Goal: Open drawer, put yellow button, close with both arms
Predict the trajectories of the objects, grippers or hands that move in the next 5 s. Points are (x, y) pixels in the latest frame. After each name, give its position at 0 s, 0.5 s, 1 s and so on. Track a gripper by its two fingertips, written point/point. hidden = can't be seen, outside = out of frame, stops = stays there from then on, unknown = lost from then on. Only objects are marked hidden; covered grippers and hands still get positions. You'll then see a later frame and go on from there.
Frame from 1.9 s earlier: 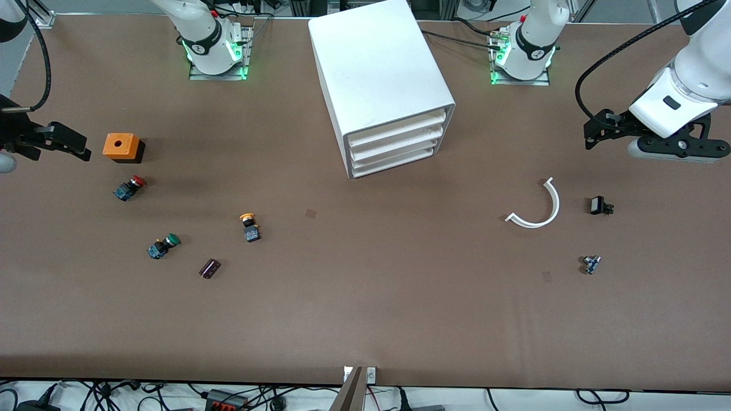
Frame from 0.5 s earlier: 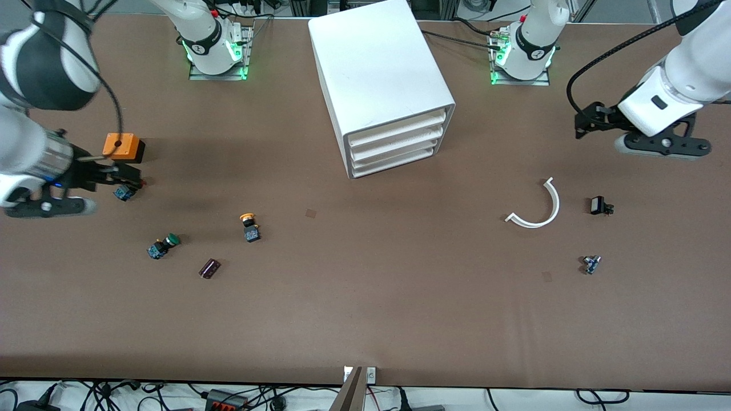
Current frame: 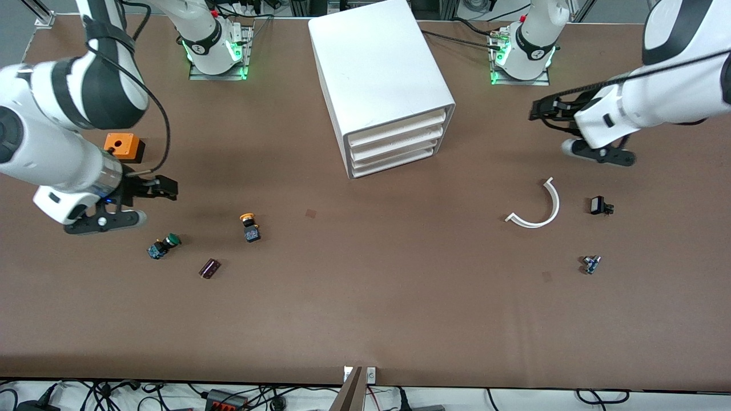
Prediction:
white drawer: (383, 80) (383, 80) (383, 80) (383, 80) (383, 83) (387, 96) (392, 112) (397, 122) stops
robot's left gripper: (532, 116)/(568, 125) (474, 115)/(495, 132) (438, 129)/(446, 148) (424, 118)/(428, 136) (416, 119)/(418, 129) (416, 126)/(417, 129) (424, 155)/(425, 158) (442, 166)/(444, 180) (478, 161)/(490, 180) (511, 162)/(541, 176) (549, 162)/(588, 177)
robot's right gripper: (132, 202)/(172, 197) (184, 220)/(219, 213) (220, 237)/(251, 229) (232, 236)/(262, 227) (237, 234)/(266, 224) (241, 229)/(255, 225) (234, 247)/(248, 242) (278, 233)/(293, 226) (354, 183)/(369, 175) (388, 156)/(403, 148) (395, 158)/(408, 152)

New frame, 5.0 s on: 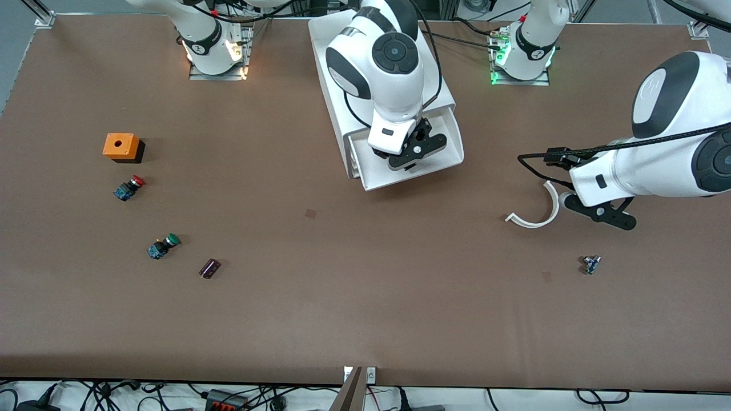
white drawer: (399, 124) (399, 124) (399, 124) (399, 124) (397, 120) (392, 108) (388, 96) (385, 88) stops
robot's left gripper: (549, 161)/(588, 175) (546, 173)/(585, 184) (544, 176)/(584, 183) (503, 194)/(540, 192) (424, 194)/(456, 188) (407, 180)/(439, 174) (398, 156)/(430, 149) (394, 138)/(427, 133) (395, 139)/(428, 133) (442, 167)/(479, 160) (517, 172)/(557, 172)
robot's right gripper: (394, 158)/(408, 152) (393, 155)/(411, 148) (372, 165)/(410, 156) (239, 232)/(282, 228) (149, 248)/(190, 249) (77, 239)/(118, 243) (19, 192)/(65, 195) (28, 182)/(74, 184) (32, 172)/(80, 173) (47, 153)/(92, 155) (49, 148)/(94, 150)

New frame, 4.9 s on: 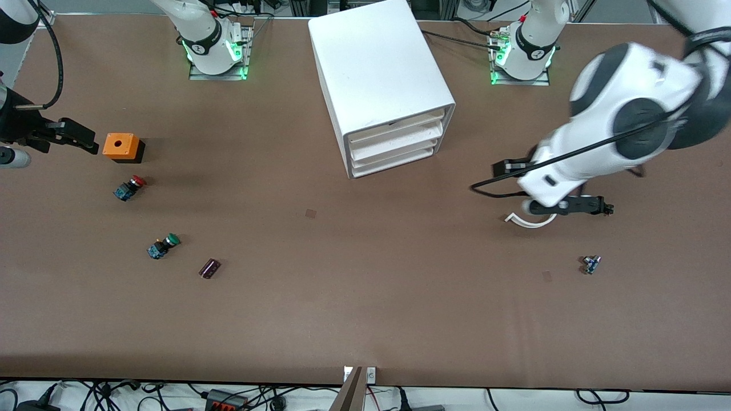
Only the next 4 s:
robot's left gripper: (500, 173)/(540, 171) (576, 164)/(620, 169) (593, 152)/(638, 155) (589, 151)/(634, 154) (582, 141)/(627, 145) stops
robot's right gripper: (50, 149)/(94, 150) (47, 145)/(92, 147) (48, 145)/(93, 147) (49, 144)/(94, 145) (58, 146)/(103, 146) stops

